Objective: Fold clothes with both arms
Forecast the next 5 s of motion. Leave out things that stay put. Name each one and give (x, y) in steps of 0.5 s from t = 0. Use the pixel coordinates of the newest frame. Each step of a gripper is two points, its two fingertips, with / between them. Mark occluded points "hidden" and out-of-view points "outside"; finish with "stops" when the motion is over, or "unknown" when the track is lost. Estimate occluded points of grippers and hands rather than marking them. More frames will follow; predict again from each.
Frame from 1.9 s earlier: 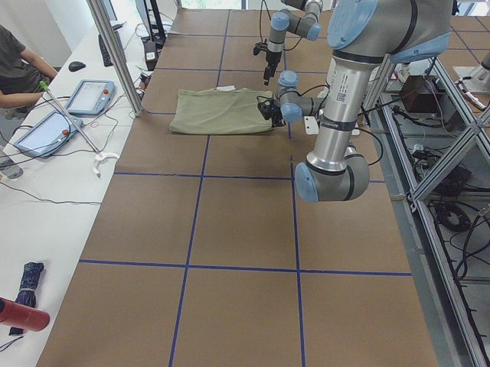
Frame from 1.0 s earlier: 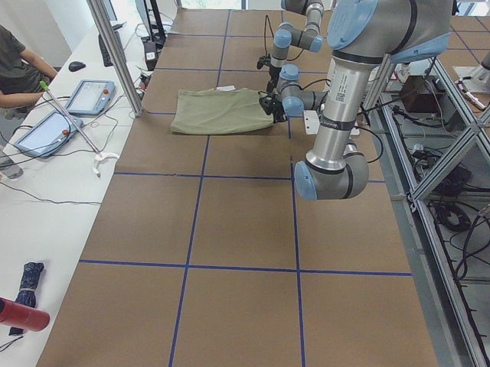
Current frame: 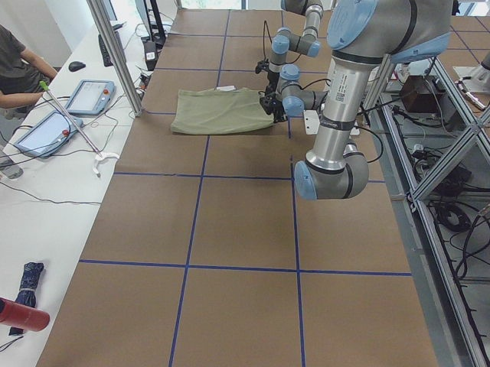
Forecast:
olive green garment: (223, 111) (223, 111) (223, 111) (223, 111) (224, 111) (227, 111) (233, 112) (240, 113) (243, 113) (238, 113) (236, 113)
robot's left gripper: (275, 123)/(275, 122) (275, 122)/(275, 122) (275, 122)/(275, 122) (275, 123)/(275, 122) (275, 123)/(275, 122) (279, 121)/(278, 121) (296, 115)/(296, 114) (300, 111)/(300, 110) (274, 106)/(274, 105) (250, 109)/(250, 108) (233, 111)/(233, 110)
robot's right gripper: (269, 101)/(275, 92) (270, 102)/(276, 93) (270, 102)/(276, 94) (271, 99)/(272, 98) (271, 97)/(272, 97) (274, 95)/(275, 95) (293, 92)/(293, 92) (296, 89)/(296, 89) (274, 85)/(274, 85) (250, 84)/(251, 84) (234, 90)/(234, 90)

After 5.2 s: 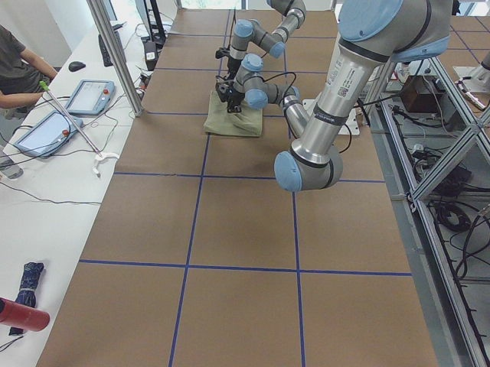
robot's left gripper: (228, 112)/(227, 112) (203, 118)/(200, 112) (189, 127)/(185, 111) (180, 144)/(182, 127) (170, 190)/(181, 172) (186, 236)/(200, 214) (210, 265)/(219, 240) (222, 253)/(229, 228) (218, 256)/(227, 232) stops
robot's right gripper: (229, 92)/(230, 92) (214, 95)/(218, 92) (202, 84)/(210, 78) (195, 51)/(200, 44) (208, 18)/(208, 9) (230, 7)/(229, 1) (242, 8)/(242, 2) (246, 9)/(247, 4) stops

